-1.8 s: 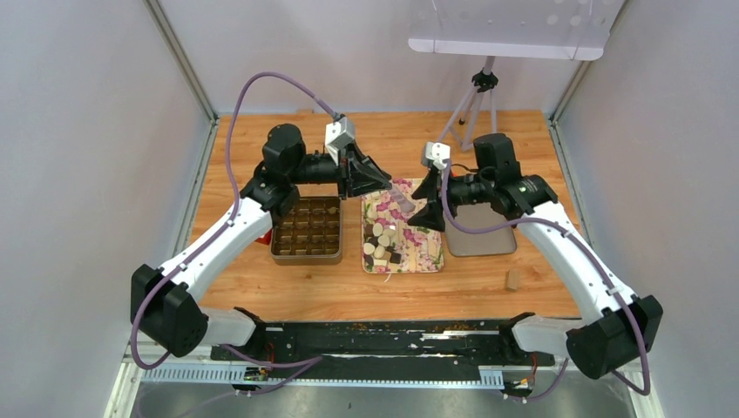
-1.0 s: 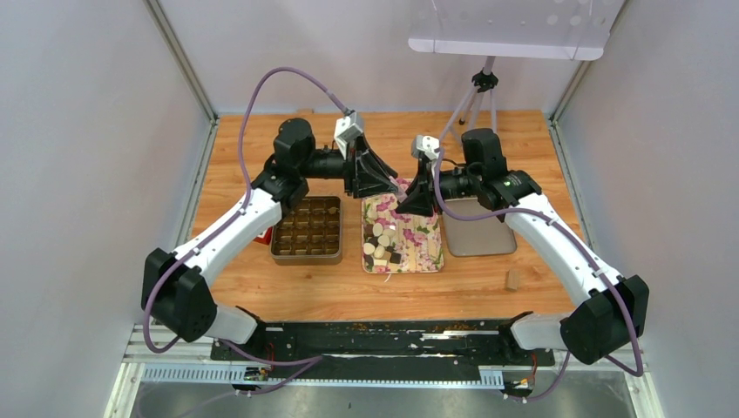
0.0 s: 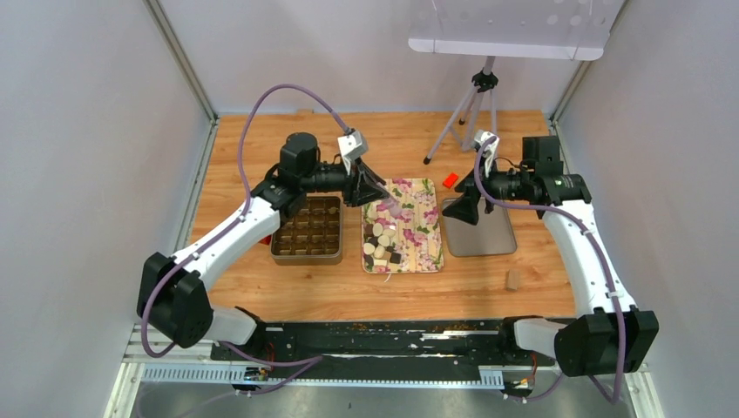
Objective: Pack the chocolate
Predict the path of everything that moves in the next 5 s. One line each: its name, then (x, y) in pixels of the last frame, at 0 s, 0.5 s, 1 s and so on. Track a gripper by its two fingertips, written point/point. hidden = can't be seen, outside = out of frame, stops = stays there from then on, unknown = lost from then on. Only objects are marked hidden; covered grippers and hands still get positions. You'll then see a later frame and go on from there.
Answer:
pink-tipped tongs: (382, 195) (379, 189) (375, 182) (373, 180) (373, 184) (373, 188) (369, 186) (340, 180) (317, 178) (319, 183) (317, 186)
white chocolate piece: (372, 214) (372, 214) (372, 214) (372, 214) (372, 214) (372, 214) (368, 209) (346, 197) (321, 195) (321, 203) (318, 205)
robot's left gripper: (386, 184)/(390, 194) (378, 174)/(385, 182) (373, 163)/(383, 170) (374, 165)/(385, 172) (373, 170)/(384, 177) (373, 175)/(384, 182) (375, 175)/(384, 181) (348, 158)/(357, 166) (315, 171)/(325, 177) (315, 178)/(324, 183) (312, 179)/(323, 185)
robot's right gripper: (442, 212)/(452, 190) (444, 216)/(455, 197) (444, 217)/(455, 199) (444, 220)/(454, 202) (443, 223)/(454, 205) (443, 223)/(454, 205) (443, 224)/(453, 207) stops

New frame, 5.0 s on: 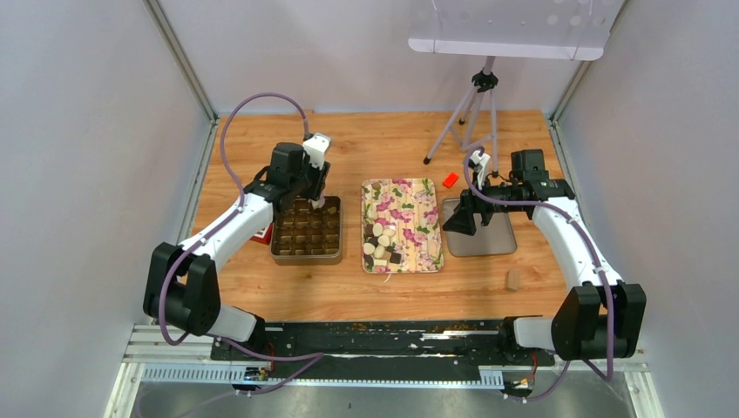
pink-tipped tongs: (316, 186) (319, 184) (328, 185) (345, 188) (362, 190) (369, 191) (349, 175) (323, 173) (301, 185) (324, 186) (351, 193)
white chocolate piece: (371, 217) (371, 217) (371, 217) (371, 217) (371, 217) (370, 215) (355, 195) (328, 193) (300, 206) stops
robot's left gripper: (312, 179)/(323, 185) (311, 180)/(324, 185) (340, 179)/(350, 187) (366, 183)/(377, 192) (371, 188)/(381, 196) (372, 191)/(379, 195) (372, 176)/(377, 180) (305, 175)/(312, 178) (296, 181)/(303, 183) (298, 181)/(308, 184) (352, 185)/(361, 192)
robot's right gripper: (443, 226)/(452, 212) (444, 226)/(454, 210) (447, 232)/(457, 214) (447, 235)/(457, 216) (448, 236)/(458, 217) (448, 238)/(458, 219) stops

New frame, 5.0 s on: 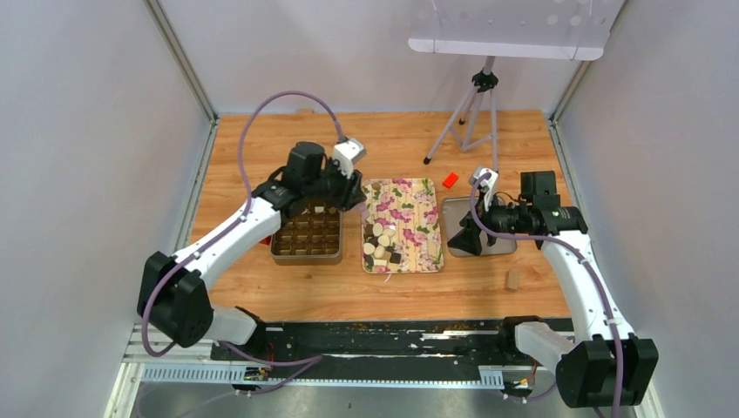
pink-tipped tongs: (356, 197) (368, 204) (377, 211) (377, 223) (378, 232) (377, 232) (377, 230) (380, 204) (388, 175) (395, 171) (402, 167)
robot's left gripper: (357, 188)/(366, 197) (374, 202)/(385, 212) (380, 199)/(391, 208) (387, 203)/(393, 208) (384, 205)/(392, 212) (387, 208)/(396, 215) (392, 215)/(392, 215) (393, 179)/(393, 179) (404, 122)/(404, 122) (406, 118)/(406, 118) (375, 142)/(385, 152)
robot's right gripper: (448, 243)/(458, 224) (450, 247)/(460, 228) (450, 246)/(461, 228) (450, 248)/(461, 229) (450, 248)/(461, 229) (450, 248)/(461, 230) (450, 246)/(461, 229) (448, 230)/(459, 216) (413, 178)/(420, 168) (394, 183)/(395, 181) (398, 188)/(398, 187)

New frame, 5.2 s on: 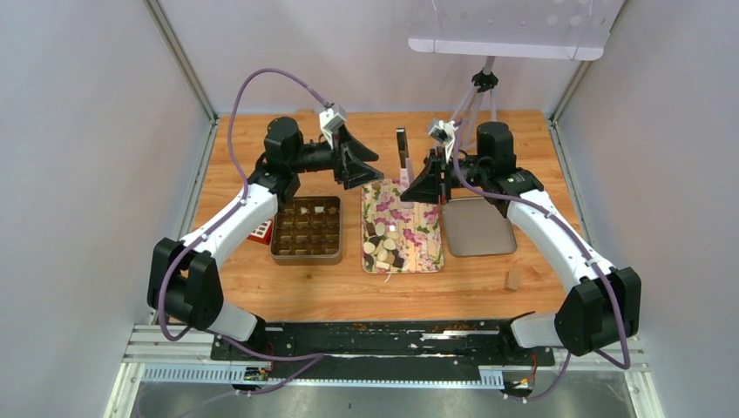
pink-tipped tongs: (405, 165) (401, 172) (401, 173) (401, 173) (392, 184) (381, 195) (376, 189) (376, 197) (378, 205) (380, 210) (380, 211)
robot's left gripper: (379, 158)/(384, 175) (408, 158)/(406, 179) (411, 169)/(408, 184) (409, 173)/(406, 188) (405, 177)/(404, 184) (386, 192)/(389, 202) (382, 180)/(387, 189) (379, 188)/(386, 197) (379, 200)/(387, 207) (380, 207)/(388, 215) (381, 207)/(388, 216)
robot's right gripper: (400, 196)/(400, 196) (398, 202)/(398, 201) (398, 203)/(398, 202) (398, 203)/(398, 201) (418, 209)/(419, 192) (449, 233)/(454, 217) (450, 237)/(455, 221) stops

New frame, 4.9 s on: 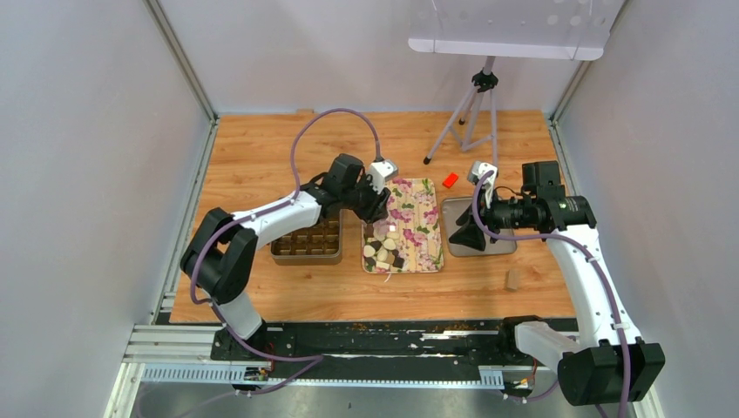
pink-tipped tongs: (380, 211) (380, 212) (383, 212) (386, 214) (392, 214) (396, 214) (397, 214) (398, 192) (345, 181) (288, 181) (285, 180)
white chocolate piece: (389, 244) (389, 244) (389, 244) (389, 244) (389, 244) (389, 242) (390, 238) (396, 215) (345, 203) (288, 205) (285, 206)
robot's left gripper: (381, 207)/(388, 216) (381, 210)/(388, 220) (387, 212)/(392, 222) (386, 219)/(390, 229) (400, 209)/(405, 222) (403, 215)/(406, 228) (402, 217)/(404, 226) (402, 191)/(406, 200) (324, 158)/(333, 163) (280, 178)/(290, 180) (278, 176)/(288, 178)

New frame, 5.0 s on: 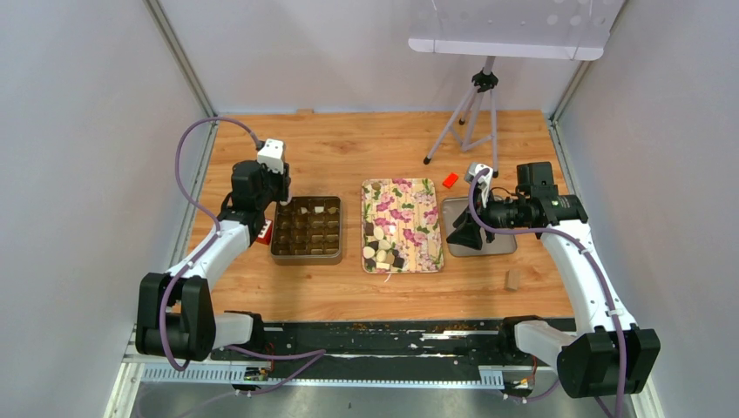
pink-tipped tongs: (285, 180) (286, 177) (341, 190) (373, 200) (394, 208) (386, 208) (378, 209) (379, 211) (380, 211) (373, 197) (360, 174)
round white chocolate piece: (379, 233) (379, 233) (379, 233) (379, 233) (379, 233) (379, 233) (379, 233) (379, 233) (379, 233) (373, 219) (364, 195)
robot's left gripper: (278, 176)/(288, 178) (280, 176)/(290, 178) (338, 186)/(343, 191) (391, 204)/(393, 212) (398, 208)/(400, 216) (391, 205)/(394, 214) (375, 202)/(382, 212) (377, 209)/(384, 219) (380, 210)/(387, 220) (388, 206)/(390, 207) (356, 175)/(359, 177)
robot's right gripper: (447, 239)/(452, 226) (447, 238)/(451, 225) (446, 231)/(451, 219) (415, 170)/(416, 169) (392, 170)/(392, 169) (441, 170)/(442, 169) (453, 196)/(454, 195) (454, 198)/(456, 197) stops

